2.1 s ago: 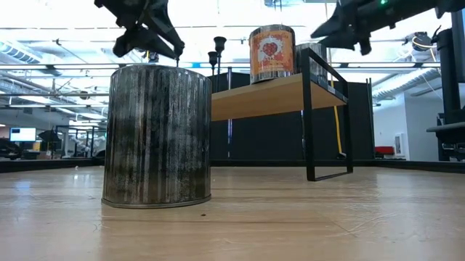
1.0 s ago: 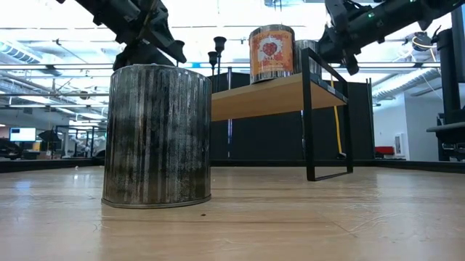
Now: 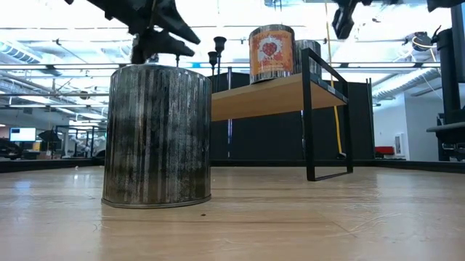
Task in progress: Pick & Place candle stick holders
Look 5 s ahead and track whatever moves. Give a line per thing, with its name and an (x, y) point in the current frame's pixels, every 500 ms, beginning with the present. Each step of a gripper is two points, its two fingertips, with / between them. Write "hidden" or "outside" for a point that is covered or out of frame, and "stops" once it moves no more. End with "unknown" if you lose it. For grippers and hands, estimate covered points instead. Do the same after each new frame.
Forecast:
robot's left gripper: (194, 54)/(198, 43) (221, 39)/(224, 27) (228, 40)/(230, 29) (230, 38)/(232, 27) (235, 39)/(237, 27) (236, 34)/(238, 21) (251, 39)/(253, 31) (251, 47)/(251, 47) (251, 51)/(251, 51) (252, 49)/(252, 48) (253, 45)/(253, 45)
robot's right gripper: outside outside outside outside outside (391, 26)/(391, 26) stops

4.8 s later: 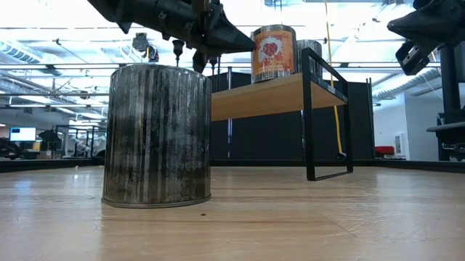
robot's left gripper: (253, 45)/(253, 45) (254, 42)/(254, 42) (254, 43)/(254, 43) (215, 21)/(215, 21) (134, 25)/(134, 23) (127, 34)/outside (134, 53)/(151, 18) (140, 45)/(153, 14) (147, 37)/(162, 8) (129, 40)/(148, 17) (127, 84)/(145, 68)
robot's right gripper: (389, 27)/(389, 27) (389, 27)/(389, 27) (389, 27)/(389, 27) (389, 27)/(389, 27) (389, 27)/(389, 27) (389, 27)/(389, 27) (390, 27)/(390, 27) (391, 26)/(391, 26) (397, 22)/(397, 22) stops

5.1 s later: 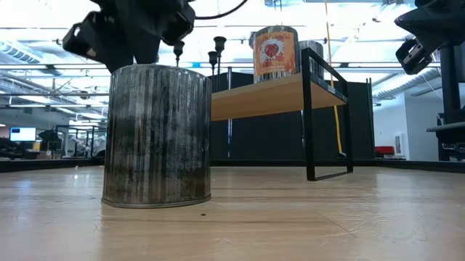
ribbed galvanized metal cup: (158, 136) (158, 136) (158, 136) (156, 137) (164, 129) (168, 73) (180, 37) (195, 9) (213, 8) (226, 9) (236, 21)
robot's left gripper: (128, 88)/(146, 73) (134, 115)/(152, 105) (136, 116)/(154, 106) (136, 112)/(145, 107) (145, 112)/(146, 112) (149, 80)/(149, 79) (143, 4)/(143, 3) outside outside (210, 8)/(210, 8) (225, 18)/(225, 18)

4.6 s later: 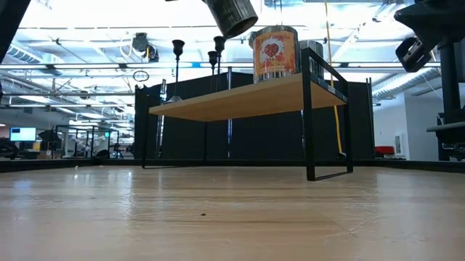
ribbed galvanized metal cup: (229, 9) (237, 23) (246, 37) (253, 50) (255, 59) (256, 67) (256, 69) (256, 69) (253, 70) stops
robot's left gripper: (212, 8)/(212, 8) (228, 22)/(228, 22) (236, 37)/(236, 37) (237, 47)/(237, 47) (240, 56)/(240, 56) (243, 63)/(243, 63) (244, 63)/(244, 63) (244, 63)/(245, 63) (243, 64)/(244, 63) (244, 59)/(249, 55) (217, 26)/(218, 26)

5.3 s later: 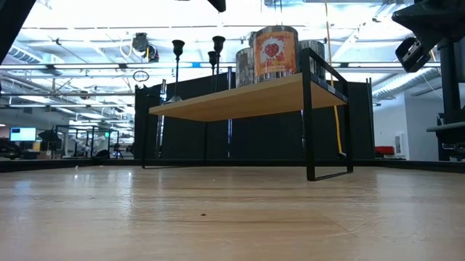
robot's left gripper: (221, 12)/(221, 11) (188, 16)/(188, 16) (157, 31)/(157, 31) (126, 50)/(127, 50) (111, 57)/(111, 56) (120, 82)/(120, 82) (119, 94)/(118, 94) (122, 88)/(121, 87) (117, 106)/(116, 105) (117, 107)/(116, 105) (109, 97)/(107, 96)
robot's right gripper: (394, 17)/(394, 17) (394, 18)/(394, 18) (394, 19)/(394, 19) (394, 18)/(394, 18) (394, 16)/(394, 16) outside outside (398, 18)/(398, 18) (410, 13)/(410, 13) (381, 66)/(381, 66) (376, 76)/(376, 76)

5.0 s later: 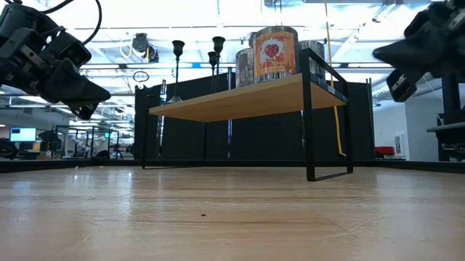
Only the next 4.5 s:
robot's left gripper: (109, 97)/(107, 96) (110, 88)/(108, 87) (121, 62)/(120, 61) (111, 63)/(110, 62) stops
robot's right gripper: (376, 76)/(376, 76) (363, 97)/(363, 97) (364, 88)/(364, 88) stops

